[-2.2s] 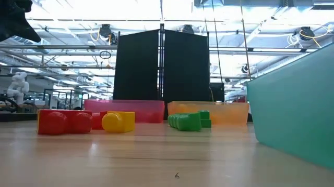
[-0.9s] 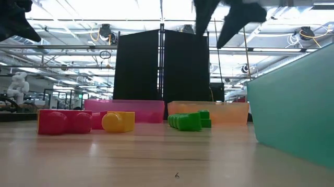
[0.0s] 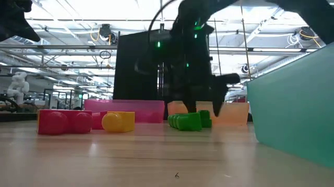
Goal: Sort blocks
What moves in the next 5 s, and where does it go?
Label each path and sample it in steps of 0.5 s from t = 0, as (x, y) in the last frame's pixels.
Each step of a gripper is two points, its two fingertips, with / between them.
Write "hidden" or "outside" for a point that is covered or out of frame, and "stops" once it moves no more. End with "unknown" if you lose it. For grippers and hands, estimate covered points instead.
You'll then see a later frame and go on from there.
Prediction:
long green block: (185, 122) (185, 122) (185, 122) (185, 122) (185, 122) (185, 122) (185, 122) (183, 122) (208, 78) (247, 13) hidden
robot's right gripper: (196, 119)/(215, 115) (196, 126)/(204, 125) (193, 77)/(202, 79) outside outside (185, 48)/(226, 70) (171, 94)/(199, 97) (177, 140)/(200, 137) (178, 101)/(189, 103) (332, 14)/outside outside

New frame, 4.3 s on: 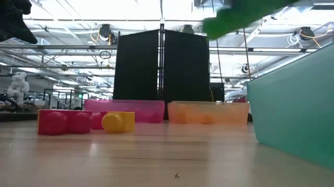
small yellow block: (118, 122) (118, 122) (118, 122) (118, 122) (118, 122) (118, 122) (126, 122) (145, 122) (165, 123) (169, 123) (169, 123)
robot's right gripper: (217, 33)/(228, 41) outside outside (319, 8)/outside (132, 72)/(166, 92) (109, 117)/(141, 136) (125, 127)/(152, 140) (166, 124)/(181, 127) (168, 112)/(184, 115) (155, 99)/(164, 102) (155, 99)/(184, 108)

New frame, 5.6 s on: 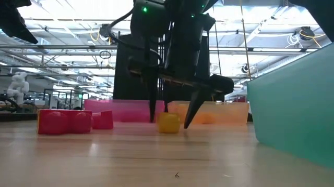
small yellow block: (169, 123) (172, 111) (174, 89) (188, 94) (193, 110) stops
red block: (101, 121) (101, 121) (101, 121) (101, 121) (101, 121) (101, 121) (103, 120) (107, 120) (110, 119) stops
robot's right gripper: (157, 123)/(186, 130) (170, 126)/(182, 128) (173, 85)/(180, 88) (179, 85)/(188, 87) (143, 64)/(158, 77) (102, 93)/(124, 110) (92, 111)/(119, 121) (119, 130)/(141, 133) (132, 117)/(132, 117) (109, 66)/(113, 70) (105, 78)/(116, 82)

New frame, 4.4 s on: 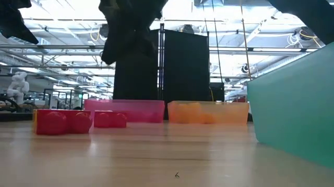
red block: (111, 119) (111, 119) (111, 119) (111, 119) (113, 92) (123, 78) (130, 94) (130, 116) stops
robot's right gripper: (112, 65)/(114, 66) (105, 71)/(116, 76) (105, 109)/(113, 107) (111, 121)/(116, 117) (116, 123)/(121, 121) (114, 67)/(121, 69) (126, 80)/(141, 84) (83, 49)/(103, 63) (62, 78)/(89, 89) (63, 95)/(90, 102) (61, 104)/(88, 110)

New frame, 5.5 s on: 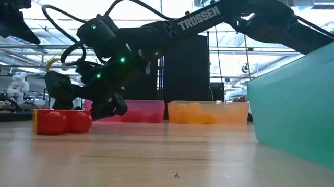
red block: hidden hidden (67, 109) (72, 83) (102, 99) (131, 116) stops
larger yellow block: (54, 121) (54, 121) (54, 121) (54, 121) (54, 121) (54, 121) (54, 121) hidden hidden hidden (82, 119)
robot's right gripper: (60, 113)/(86, 118) (66, 114)/(88, 118) (69, 116)/(81, 119) (75, 70)/(85, 76) (125, 87)/(135, 89) (100, 67)/(115, 78) (65, 70)/(83, 74) (74, 103)/(86, 99) (78, 115)/(87, 109) (100, 121)/(119, 121) (92, 96)/(108, 97)

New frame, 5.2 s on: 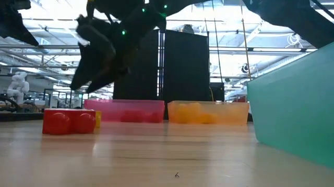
larger yellow block: (83, 119) (83, 119) (83, 119) (92, 108) (125, 65) (160, 73) (194, 82) (197, 98) (200, 113) stops
robot's right gripper: (83, 91)/(96, 95) (79, 97)/(87, 96) (80, 125)/(87, 120) (84, 121)/(94, 119) (121, 64)/(133, 65) (182, 80)/(189, 75) (188, 86)/(197, 83) (190, 87)/(201, 84) (131, 53)/(138, 63) (78, 81)/(86, 84) (76, 131)/(82, 128)

